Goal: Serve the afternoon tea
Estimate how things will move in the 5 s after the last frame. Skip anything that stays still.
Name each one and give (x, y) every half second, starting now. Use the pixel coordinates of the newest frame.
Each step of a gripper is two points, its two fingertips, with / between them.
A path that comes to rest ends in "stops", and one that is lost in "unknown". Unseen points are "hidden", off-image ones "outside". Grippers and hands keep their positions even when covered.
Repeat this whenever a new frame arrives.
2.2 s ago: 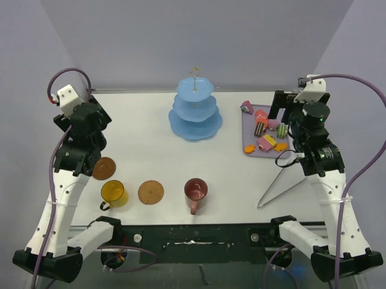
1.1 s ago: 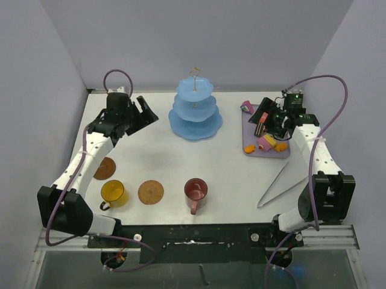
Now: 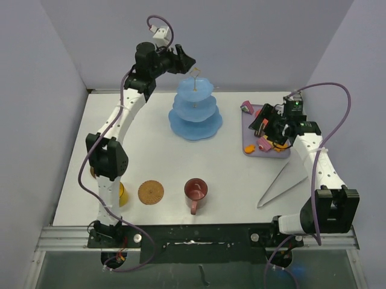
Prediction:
blue three-tier cake stand: (195, 110) (195, 110) (195, 111) (196, 111) (197, 114) (198, 120) (199, 123) (200, 127) stops
robot's left gripper: (183, 58)/(195, 60) (188, 71)/(195, 73) (197, 67)/(201, 68) (197, 67)/(199, 68) (198, 75)/(200, 76) (194, 79)/(195, 79) (196, 84)/(197, 83) (186, 77)/(196, 75) (137, 111)/(146, 105) (136, 130)/(145, 123) (135, 134)/(144, 128)
robot's right gripper: (250, 127)/(268, 138) (252, 130)/(270, 141) (253, 134)/(271, 147) (255, 135)/(273, 147) (256, 137)/(273, 149) (256, 141)/(274, 153) (251, 134)/(270, 144) (245, 128)/(261, 135) (239, 122)/(252, 127) (239, 132)/(247, 134) (240, 142)/(243, 143)

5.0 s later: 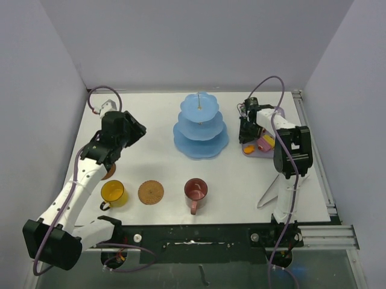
robot's left gripper: (135, 134)/(144, 127) (134, 142)/(143, 136) (134, 145)/(143, 138) (133, 144)/(142, 138) stops
robot's right gripper: (240, 142)/(243, 143) (234, 145)/(240, 147) (260, 138)/(277, 151) (266, 175)/(282, 193) (262, 185)/(277, 202) (261, 191)/(274, 208) (266, 191)/(277, 204) (270, 193)/(278, 202) (277, 176)/(288, 188) (271, 182)/(285, 197) (268, 186)/(279, 196)

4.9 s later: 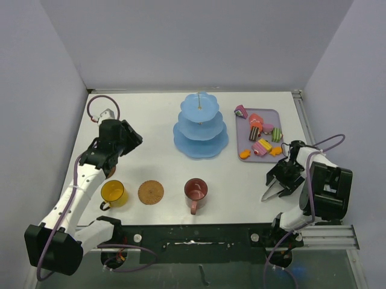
metal tongs: (284, 182) (285, 182) (295, 154) (291, 138) (274, 130) (269, 134) (263, 136) (264, 137) (259, 139) (265, 137) (251, 137)
striped chocolate cake: (254, 134) (254, 134) (254, 134) (254, 134) (254, 134) (254, 134) (254, 134) (254, 134) (252, 131) (256, 129) (240, 128)
robot's left gripper: (131, 144)/(140, 137) (129, 143)/(139, 137) (130, 143)/(140, 137) (132, 139)/(141, 133) (128, 115)/(139, 110) (119, 121)/(132, 115) (120, 123)/(132, 116) stops
robot's right gripper: (267, 185)/(279, 196) (271, 188)/(278, 195) (287, 157)/(293, 163) (284, 141)/(291, 147) (269, 136)/(275, 139) (268, 138)/(275, 140) (260, 142)/(268, 145) (261, 143)/(270, 145) (257, 145)/(261, 146) (261, 143)/(266, 145) (249, 144)/(252, 146)

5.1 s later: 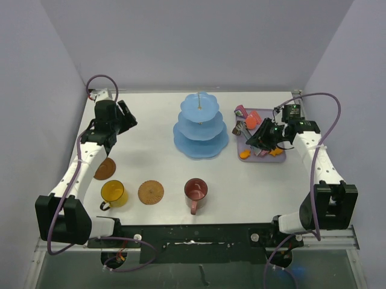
metal tongs: (249, 137) (239, 133) (232, 133) (229, 134) (227, 135) (225, 148) (226, 153) stops
striped chocolate cake: (238, 128) (229, 125) hidden hidden hidden hidden hidden hidden hidden hidden hidden
robot's right gripper: (247, 143)/(251, 146) (235, 140)/(238, 143) (229, 138)/(232, 141) (223, 136)/(227, 140) (222, 137)/(227, 142) (226, 139)/(232, 144) (218, 146)/(236, 148) (222, 160)/(243, 157) (222, 169)/(240, 165) (222, 167)/(237, 162) (227, 162)/(235, 160)

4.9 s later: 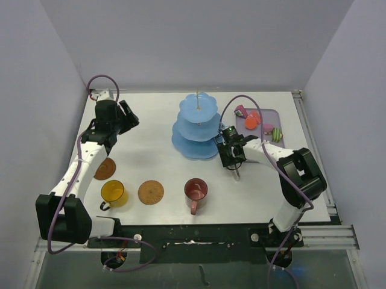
metal tongs: (226, 154) (224, 148) (226, 146) (232, 148) (235, 151) (232, 150) (227, 148) (231, 144) (240, 139) (250, 136) (260, 132)
striped chocolate cake: hidden (209, 138) (212, 138) (214, 138) (220, 138) (219, 138) stops
robot's right gripper: (226, 164)/(235, 162) (221, 154)/(228, 153) (221, 153)/(230, 154) (227, 152)/(235, 155) (232, 157)/(239, 159) (231, 158)/(235, 159) (222, 151)/(225, 152) (232, 156)/(236, 157) (238, 144)/(243, 145) (264, 148)/(272, 153) (264, 140)/(271, 145)

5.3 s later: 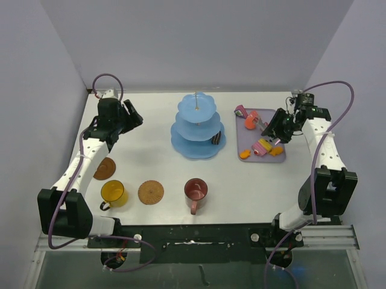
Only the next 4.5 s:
metal tongs: (267, 129) (265, 129) (264, 129) (261, 130) (250, 133) (240, 134) (231, 133) (227, 134) (227, 134) (234, 134)
round coral-red pastry: (250, 123) (250, 122) (249, 122) (247, 121) (235, 122) (224, 121) (218, 120) hidden hidden hidden
robot's right gripper: (263, 135)/(270, 140) (260, 134)/(268, 139) (260, 134)/(265, 138) (261, 135)/(264, 138) (255, 136)/(258, 138) (238, 140)/(241, 141) (228, 140)/(231, 142) (224, 139)/(228, 141) (221, 140)/(227, 143) (230, 139)/(235, 142)

